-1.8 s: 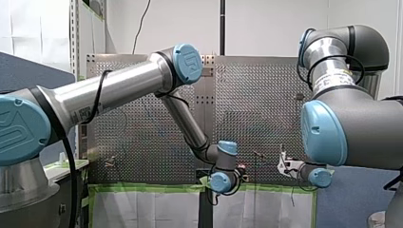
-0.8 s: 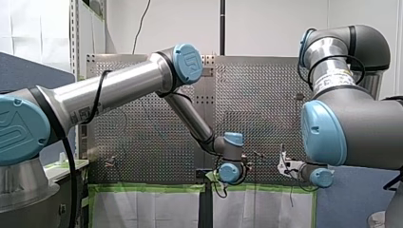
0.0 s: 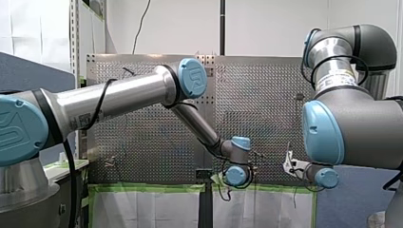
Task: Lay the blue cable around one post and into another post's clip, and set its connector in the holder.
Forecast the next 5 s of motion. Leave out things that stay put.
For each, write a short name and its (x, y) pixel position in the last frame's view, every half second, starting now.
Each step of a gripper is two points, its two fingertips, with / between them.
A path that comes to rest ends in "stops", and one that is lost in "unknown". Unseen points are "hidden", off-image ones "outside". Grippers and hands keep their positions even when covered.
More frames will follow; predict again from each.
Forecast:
left gripper: (251, 161)/(254, 171) (253, 157)/(256, 166) (251, 156)/(253, 166) (248, 156)/(250, 165) (247, 155)/(248, 165) (245, 155)/(247, 166) stops

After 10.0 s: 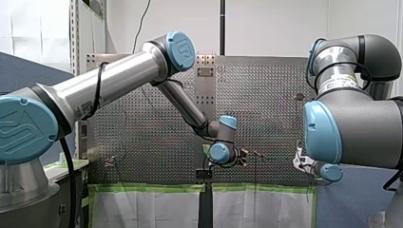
left gripper: (246, 152)/(245, 164) (246, 151)/(245, 164) (246, 151)/(244, 164) (245, 150)/(243, 163) (244, 150)/(243, 163) (241, 138)/(241, 151) (238, 123)/(240, 136) (229, 110)/(231, 123) (211, 105)/(213, 117) (191, 98)/(193, 110) (169, 95)/(171, 105)

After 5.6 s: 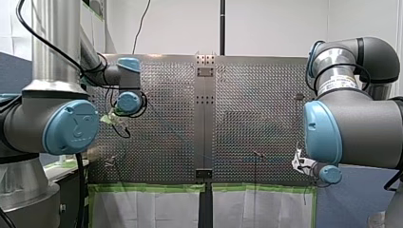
blue cable with connector: (173, 134) (172, 133) (171, 133) (171, 133) (171, 133) (171, 133) (171, 133) (171, 133) (173, 130) (178, 121) (182, 111)
left gripper: (145, 93)/(147, 102) (134, 91)/(136, 101) (125, 87)/(127, 96) (122, 85)/(124, 94) (123, 86)/(125, 95) (123, 88)/(125, 97) (123, 91)/(125, 101) stops
right gripper: (297, 142)/(299, 142) (296, 142)/(299, 142) (296, 142)/(298, 142) (295, 142)/(298, 142) (295, 142)/(297, 142) (295, 142)/(297, 142) (295, 140)/(297, 140) (291, 127)/(293, 127) (290, 117)/(292, 117) (288, 97)/(291, 97) (287, 78)/(289, 78)

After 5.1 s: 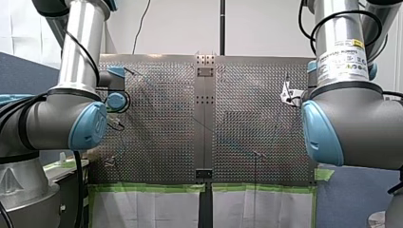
right gripper: (286, 74)/(289, 74) (288, 73)/(290, 73) (291, 73)/(293, 73) (294, 70)/(296, 70) (294, 69)/(297, 69) (293, 71)/(296, 71) (293, 71)/(295, 71) (292, 71)/(295, 71) (292, 71)/(294, 71) (295, 70)/(297, 70) (295, 70)/(298, 70)

